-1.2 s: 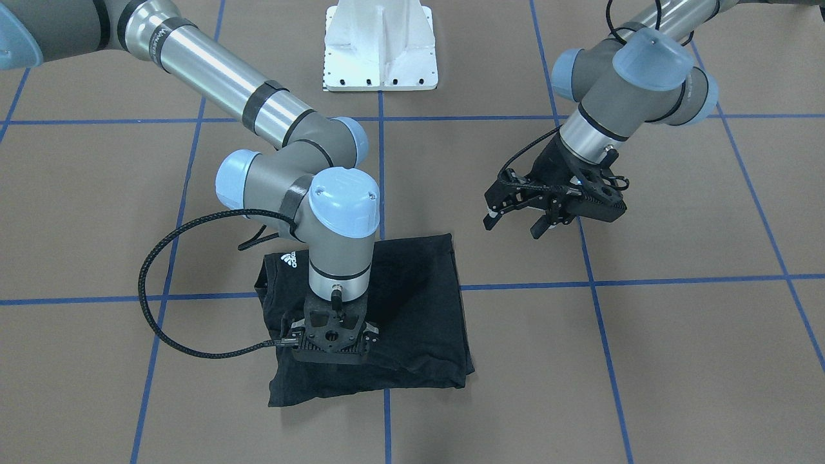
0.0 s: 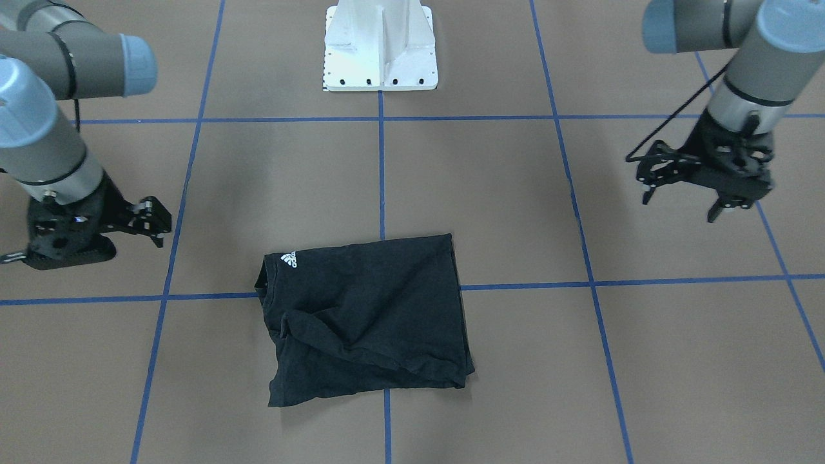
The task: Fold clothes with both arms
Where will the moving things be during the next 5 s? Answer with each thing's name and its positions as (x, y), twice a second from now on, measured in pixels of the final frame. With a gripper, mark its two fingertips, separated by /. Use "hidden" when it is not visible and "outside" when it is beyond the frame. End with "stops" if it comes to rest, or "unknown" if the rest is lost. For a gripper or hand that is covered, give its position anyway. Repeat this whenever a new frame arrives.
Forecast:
robot's left gripper: (702, 218)/(644, 202) (824, 200)/(759, 185) outside outside outside outside outside stops
robot's right gripper: (162, 245)/(100, 253) (9, 199)/outside outside outside outside outside outside outside outside outside outside

